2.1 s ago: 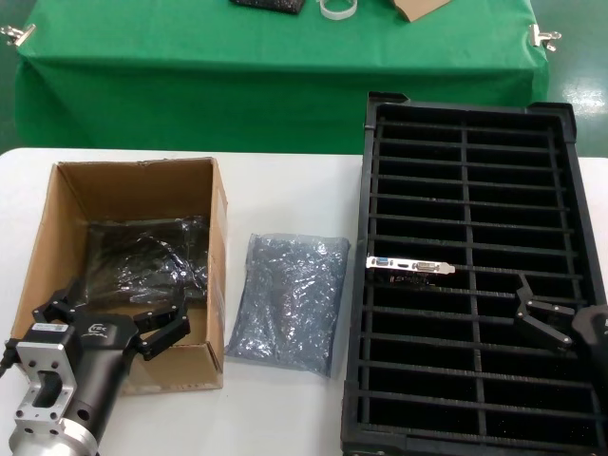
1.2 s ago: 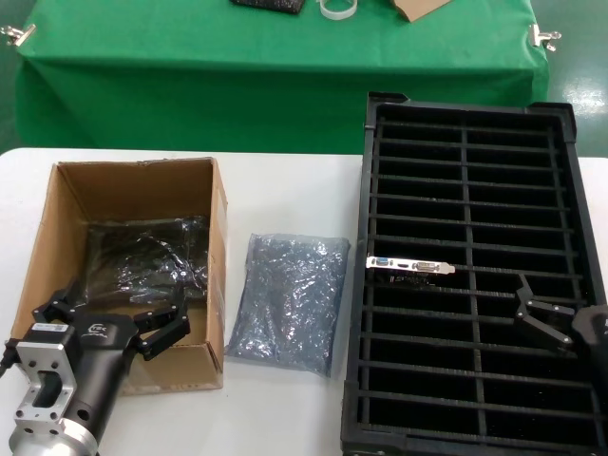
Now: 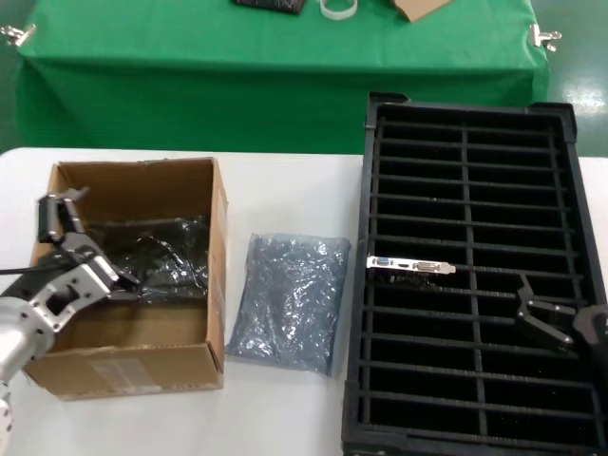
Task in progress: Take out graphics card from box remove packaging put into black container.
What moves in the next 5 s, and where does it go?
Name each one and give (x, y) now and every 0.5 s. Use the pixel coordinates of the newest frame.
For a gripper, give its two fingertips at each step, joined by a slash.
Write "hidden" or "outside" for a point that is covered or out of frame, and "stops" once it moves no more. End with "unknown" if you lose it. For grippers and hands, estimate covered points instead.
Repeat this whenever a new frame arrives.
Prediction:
graphics card: (152, 263) (152, 263) (151, 263) (151, 261) (153, 256) (154, 254) (154, 252) (155, 250) (156, 240) (154, 219) (140, 156)
translucent antistatic bag: (148, 262) (148, 262) (147, 262) (147, 260) (150, 255) (152, 253) (152, 251) (152, 248) (153, 238) (151, 217) (140, 153)
robot's left gripper: (90, 192)/(148, 262) (140, 218)/(171, 293) (168, 252)/(179, 329) (150, 242)/(158, 318) (133, 220)/(144, 295) (131, 219)/(144, 287) (147, 234)/(157, 285) (146, 242)/(152, 266) (143, 248)/(145, 255) (137, 208)/(139, 212) (99, 142)/(102, 147)

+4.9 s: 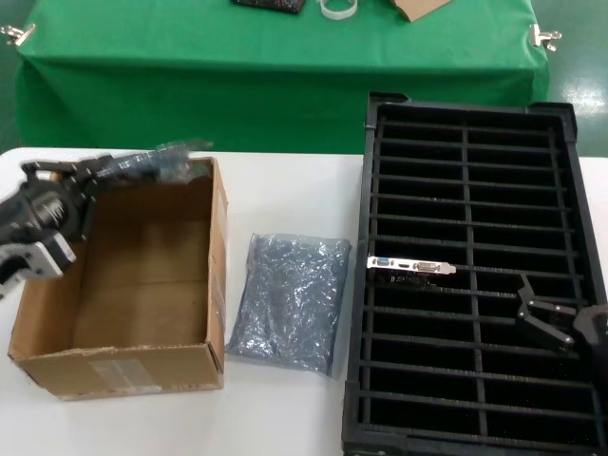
graphics card: (142, 170) (133, 102) (181, 142) (197, 161) (190, 164) (194, 175) (201, 187) (208, 199) (218, 204) (228, 210) (230, 208)
translucent antistatic bag: (142, 167) (135, 98) (184, 141) (200, 161) (194, 165) (197, 175) (202, 187) (208, 198) (218, 203) (228, 208) (230, 209)
robot's left gripper: (107, 159)/(110, 164) (90, 88)/(94, 94) (150, 127)/(154, 132) (155, 151)/(158, 156) (151, 150)/(154, 155) (146, 164)/(149, 169) (153, 183)/(155, 188) (173, 185)/(175, 190) (183, 178)/(186, 183) (192, 192)/(194, 197) (200, 199)/(202, 204)
robot's right gripper: (513, 280)/outside (513, 280)/outside (416, 231)/(499, 189) (324, 235)/(383, 174) (277, 239)/(317, 186) (265, 213)/(288, 181) (252, 205)/(260, 195) (249, 205)/(252, 201) (250, 212)/(254, 207) (250, 223)/(261, 206) (249, 228)/(260, 210)

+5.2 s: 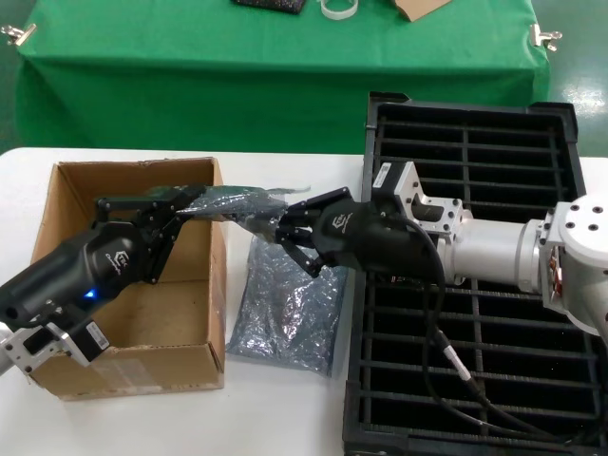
graphics card: (229, 206) (233, 212) (235, 215) (229, 219) (231, 225) (238, 230) (245, 235) (252, 241) (255, 241) (255, 235) (252, 225)
translucent antistatic bag: (229, 208) (236, 212) (237, 216) (232, 219) (234, 224) (241, 229) (248, 232) (255, 234) (254, 236) (250, 233) (245, 222)
robot's left gripper: (199, 194)/(202, 199) (203, 204)/(205, 209) (205, 209)/(207, 214) (200, 215)/(202, 219) (202, 223)/(204, 228) (206, 233)/(207, 238) (207, 238)/(209, 243) (220, 244)/(221, 249) (232, 235)/(234, 240) (215, 226)/(217, 231) (200, 221)/(202, 226)
robot's right gripper: (247, 235)/(257, 217) (246, 233)/(249, 228) (243, 244)/(251, 227) (242, 251)/(259, 219) (246, 242)/(256, 222) (252, 234)/(256, 226) (253, 238)/(262, 222) (251, 246)/(268, 214) (254, 241)/(265, 218) (264, 233)/(270, 221) (282, 221)/(289, 210)

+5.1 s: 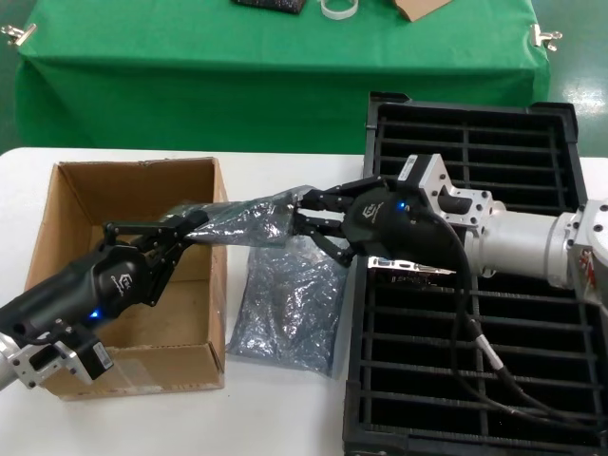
graphics card: (251, 223) (278, 204) (293, 198) (289, 198) (279, 201) (273, 201) (270, 201) (274, 200) (275, 195) (276, 190) (329, 176)
translucent antistatic bag: (244, 220) (261, 203) (272, 202) (275, 199) (263, 202) (257, 203) (255, 203) (259, 203) (260, 199) (262, 195) (259, 186)
robot's left gripper: (200, 222)/(202, 227) (193, 216)/(195, 221) (193, 212)/(195, 217) (195, 210)/(198, 218) (197, 206)/(207, 227) (193, 188)/(214, 239) (202, 190)/(219, 232) (212, 199)/(221, 221) (215, 205)/(218, 212) (213, 203)/(215, 207) (209, 196)/(212, 201)
robot's right gripper: (286, 218)/(293, 207) (318, 204)/(326, 193) (329, 197)/(337, 185) (322, 198)/(329, 187) (313, 202)/(319, 191) (307, 204)/(313, 192) (308, 202)/(314, 190) (312, 203)/(318, 191) (314, 201)/(321, 189) (316, 195)/(321, 184) (362, 182)/(368, 171)

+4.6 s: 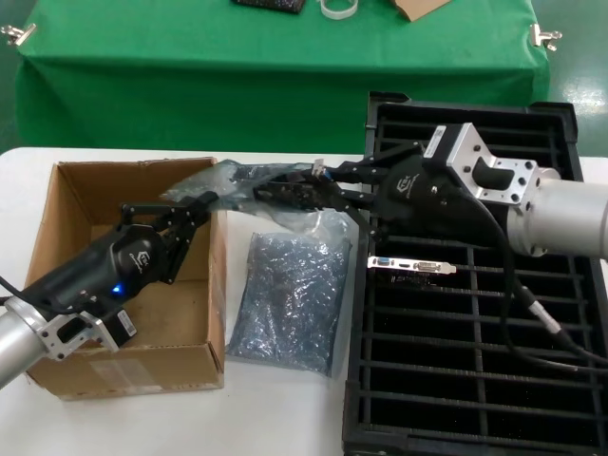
graphics card: (284, 189) (351, 165) (445, 121) (475, 125) (465, 130) (460, 130) (438, 126) (430, 129) (444, 144) (472, 165) (459, 171)
translucent antistatic bag: (262, 194) (260, 178) (257, 146) (220, 142) (260, 216) (280, 265) (304, 275) (310, 298) (287, 310) stops
robot's left gripper: (212, 202)/(214, 207) (209, 193)/(212, 198) (199, 163)/(203, 168) (194, 190)/(198, 192) (239, 264)/(244, 265) (252, 292)/(256, 293) (281, 300)/(286, 301) (285, 257)/(297, 259) (264, 228)/(302, 230) (224, 204)/(282, 203) (202, 210)/(272, 210)
robot's right gripper: (321, 194)/(326, 183) (387, 173)/(394, 162) (485, 130)/(495, 119) (503, 136)/(513, 125) (494, 141)/(504, 131) (490, 143)/(500, 133) (471, 135)/(481, 124) (464, 139)/(474, 128) (456, 140)/(464, 129) (481, 149)/(487, 139) (461, 158)/(466, 149)

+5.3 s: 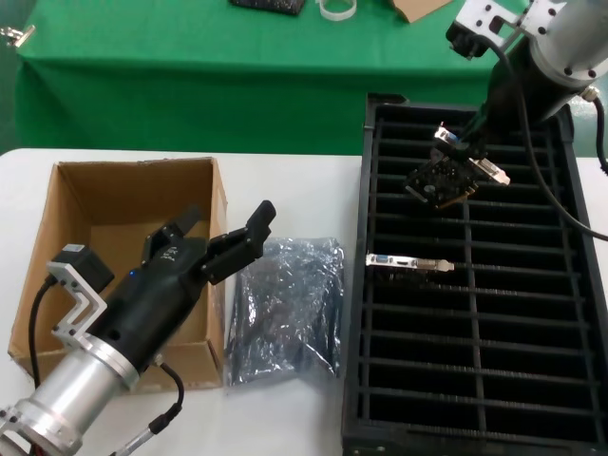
graphics card: (451, 174) (456, 178) (460, 182) (458, 183) (456, 183) (454, 184) (451, 186) (446, 190) (439, 194) (434, 206) (431, 205)
robot's left gripper: (194, 209)/(266, 210) (188, 209)/(261, 210) (188, 217)/(262, 219) (193, 220)/(269, 224) (191, 221)/(267, 226) (200, 220)/(278, 227) (205, 225)/(283, 232) (196, 230)/(274, 236) (193, 240)/(270, 250) (216, 241)/(294, 260) (200, 227)/(281, 249)
robot's right gripper: (454, 166)/(459, 157) (465, 174)/(469, 165) (472, 175)/(476, 166) (471, 175)/(475, 166) (470, 173)/(474, 164) (468, 169)/(470, 159) (462, 167)/(464, 157) (449, 181)/(450, 171) (435, 185)/(436, 175) (427, 146)/(431, 128) (441, 95)/(457, 49)

